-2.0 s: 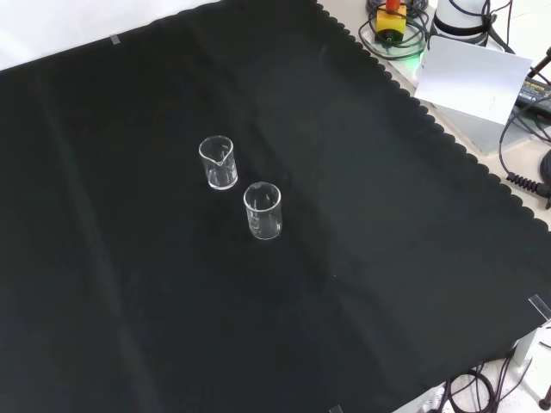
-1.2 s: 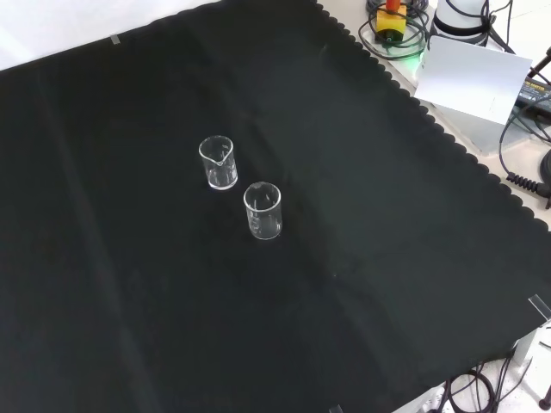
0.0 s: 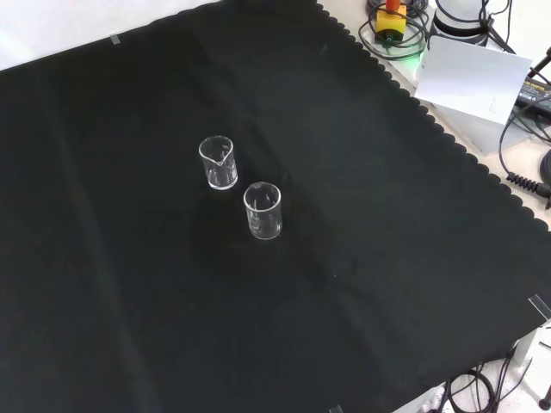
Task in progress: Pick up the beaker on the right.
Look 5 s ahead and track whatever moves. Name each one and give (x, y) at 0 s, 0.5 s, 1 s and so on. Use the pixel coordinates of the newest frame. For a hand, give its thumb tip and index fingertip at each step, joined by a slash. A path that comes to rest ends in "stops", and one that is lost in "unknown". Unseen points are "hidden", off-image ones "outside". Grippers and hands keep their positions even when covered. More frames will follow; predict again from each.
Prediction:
white five-fingered robot hand: outside (236, 32)/(176, 17) (235, 60)/(175, 50) (233, 88)/(173, 82) (231, 113)/(171, 110) (238, 120)/(178, 121) (241, 129)/(183, 132) (238, 136)/(182, 140) (240, 141)/(183, 146) (244, 146)/(186, 150) (247, 151)/(188, 155)

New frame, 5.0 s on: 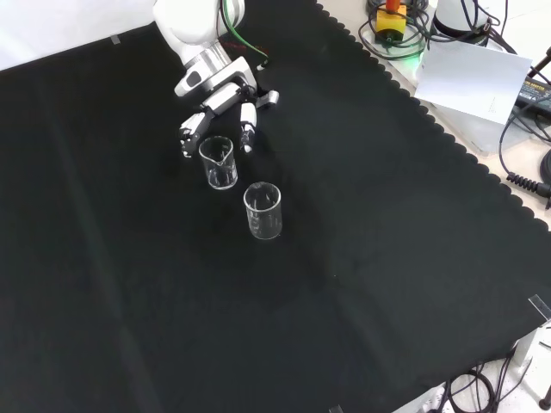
clear glass beaker with spout: (219, 163) (219, 163) (219, 163) (219, 163) (220, 163) (220, 163) (218, 164) (218, 164) (219, 162) (220, 158) (216, 140)
white five-fingered robot hand: (247, 151)/(188, 155) (245, 155)/(186, 158) (242, 154)/(181, 159) (244, 156)/(189, 162) (244, 158)/(191, 163) (243, 160)/(190, 164) (241, 162)/(189, 165) (242, 165)/(191, 168) (242, 164)/(194, 168) (241, 160)/(198, 164) (238, 143)/(194, 145)

